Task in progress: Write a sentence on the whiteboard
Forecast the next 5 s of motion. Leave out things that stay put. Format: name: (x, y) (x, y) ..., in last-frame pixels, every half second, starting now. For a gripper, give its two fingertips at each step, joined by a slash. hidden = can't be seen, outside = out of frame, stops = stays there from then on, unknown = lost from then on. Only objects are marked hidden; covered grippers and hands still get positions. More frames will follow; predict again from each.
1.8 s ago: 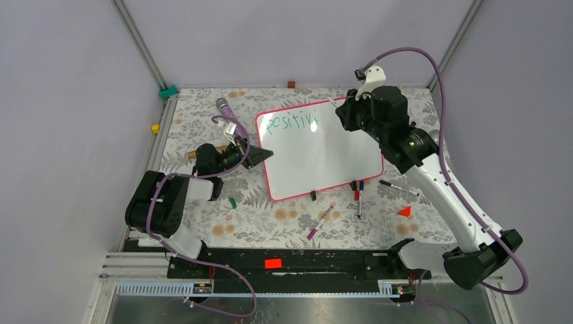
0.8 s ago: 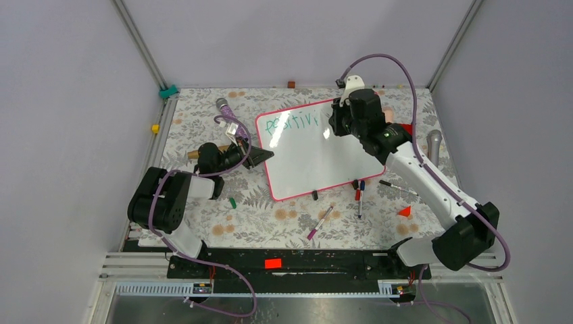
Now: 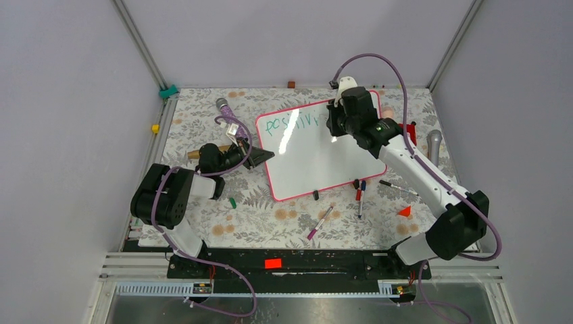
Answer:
green-ink marker: (332, 117) (333, 116) (334, 116) (335, 116) (333, 116) (334, 117) (337, 120) stops

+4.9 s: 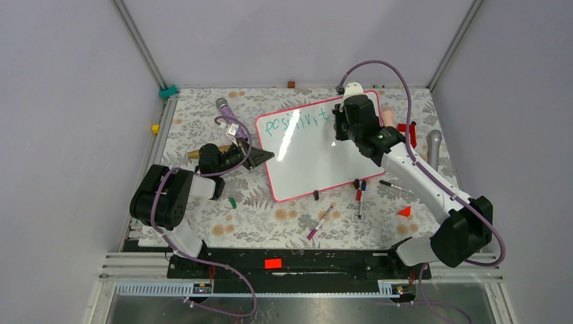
green-ink marker: (339, 121) (340, 122) (341, 120) (342, 120) (343, 120) (342, 121) (342, 123) (341, 126) (343, 131) (345, 141) (328, 150)
robot's right gripper: (337, 126)/(339, 125) (338, 127)/(340, 127) (339, 126)/(341, 126) (340, 121)/(341, 121) (341, 124)/(342, 124) (340, 133)/(342, 133) (338, 132)/(340, 132) (337, 127)/(339, 126) (337, 129)/(338, 129) (346, 136)/(348, 136) (322, 146)/(323, 146)

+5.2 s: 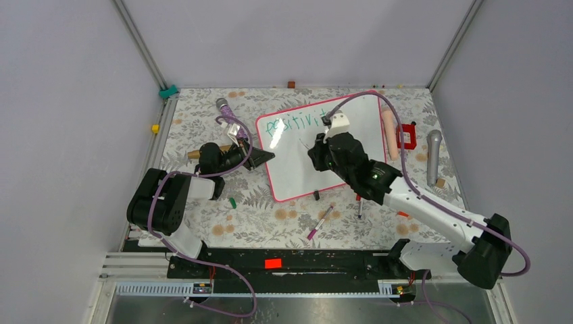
green-ink marker: (312, 151) (292, 152) hidden hidden hidden (290, 153) (289, 154) hidden hidden hidden (326, 151)
robot's right gripper: (310, 151)/(312, 151) (293, 155)/(294, 154) (291, 159)/(292, 158) (290, 158)/(292, 158) (289, 157)/(290, 157) (291, 157)/(293, 156) (291, 158)/(292, 158) (290, 161)/(292, 161) (291, 163)/(292, 162) (290, 168)/(292, 167) (296, 171)/(297, 170)

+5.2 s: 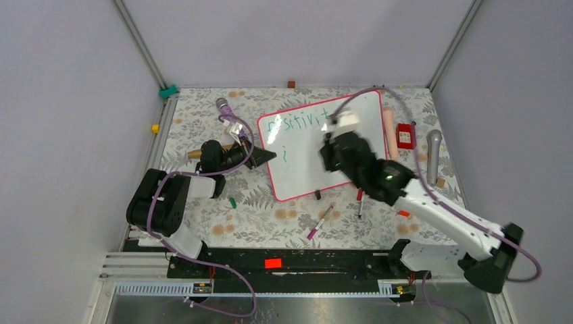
pink-framed whiteboard: (323, 145) (326, 147) (330, 165) (331, 171) (331, 169) stops
green-ink marker: (326, 151) (423, 81) hidden (389, 107) (396, 122) (401, 138) (379, 149) (346, 162) (314, 178) (299, 178) hidden
peach-coloured cylinder: (390, 134) (387, 135) (355, 136) (310, 132) (284, 138) (259, 144) stops
robot's left gripper: (275, 154)/(275, 154) (277, 153)/(277, 153) (274, 157)/(275, 158) (274, 166)/(275, 167) stops
robot's right gripper: (323, 150)/(324, 150) (412, 72)/(412, 73) (361, 142)/(361, 143) (384, 105)/(385, 106) (401, 122)/(401, 123) (398, 138)/(398, 139) (417, 133)/(418, 135) (346, 160)/(348, 160) (310, 185)/(311, 184) (298, 176)/(299, 175) (298, 177)/(300, 177)

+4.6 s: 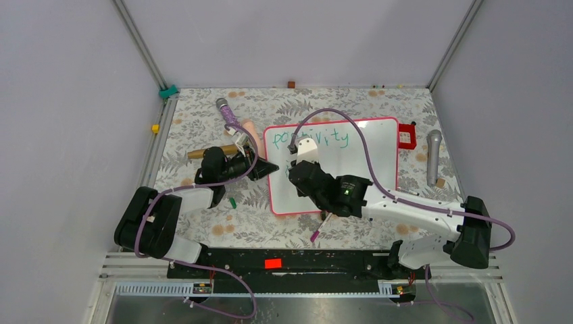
green-ink marker: (296, 176) hidden hidden hidden hidden hidden hidden hidden hidden (322, 174) (324, 176)
robot's right gripper: (298, 176)/(300, 175) (298, 178)/(300, 177) (297, 178)/(299, 178) (297, 186)/(299, 185) (298, 184)/(300, 184) (297, 180)/(299, 179) (300, 178)/(302, 177) (302, 183)/(304, 182) (307, 181)/(309, 180) (323, 181)/(325, 180) (322, 178)/(323, 178)

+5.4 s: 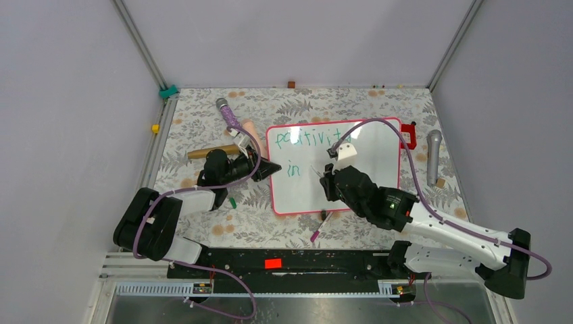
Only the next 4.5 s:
robot's right gripper: (322, 179)/(324, 178) (318, 178)/(320, 177) (326, 177)/(327, 176) (328, 176)/(330, 175) (325, 174)/(327, 173) (323, 179)/(324, 179) (327, 175)/(328, 174) (326, 174)/(328, 174) (329, 179)/(330, 178) (335, 173)/(337, 173)

